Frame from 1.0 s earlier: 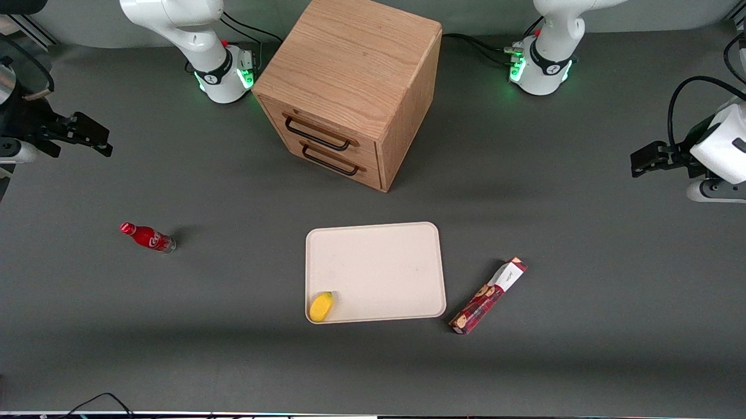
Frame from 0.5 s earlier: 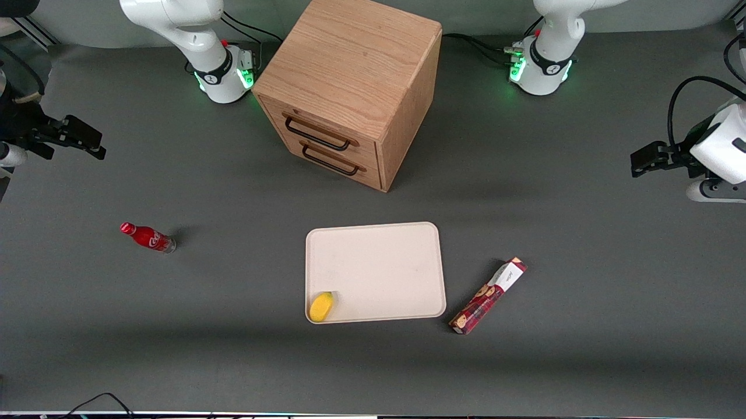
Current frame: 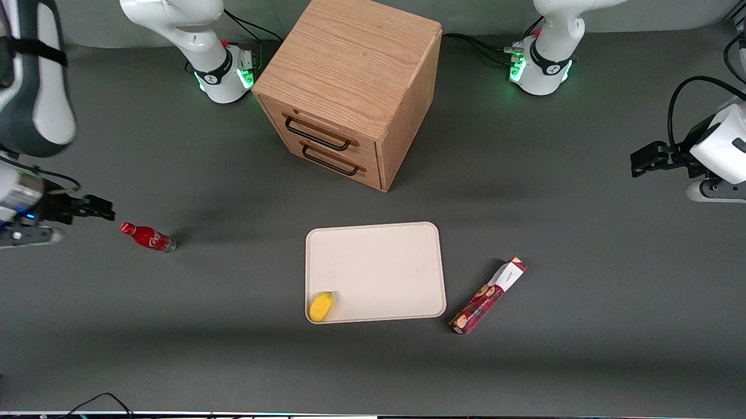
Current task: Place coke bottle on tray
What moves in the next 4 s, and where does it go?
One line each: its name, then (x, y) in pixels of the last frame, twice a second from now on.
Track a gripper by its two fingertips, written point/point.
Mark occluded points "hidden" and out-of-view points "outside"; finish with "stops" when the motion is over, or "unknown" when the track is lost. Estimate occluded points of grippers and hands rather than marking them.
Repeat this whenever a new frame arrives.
red coke bottle: (149, 239) (149, 239) (147, 240) (145, 242) (114, 220) (203, 231) (307, 246) (318, 254) (319, 255)
left gripper: (113, 212)/(112, 220) (149, 221)/(144, 231) (143, 224)/(138, 233) (137, 227)/(133, 235) (101, 204)/(96, 213) (197, 218)/(192, 227) (310, 236)/(306, 245) (326, 245)/(320, 254) (320, 238)/(315, 247)

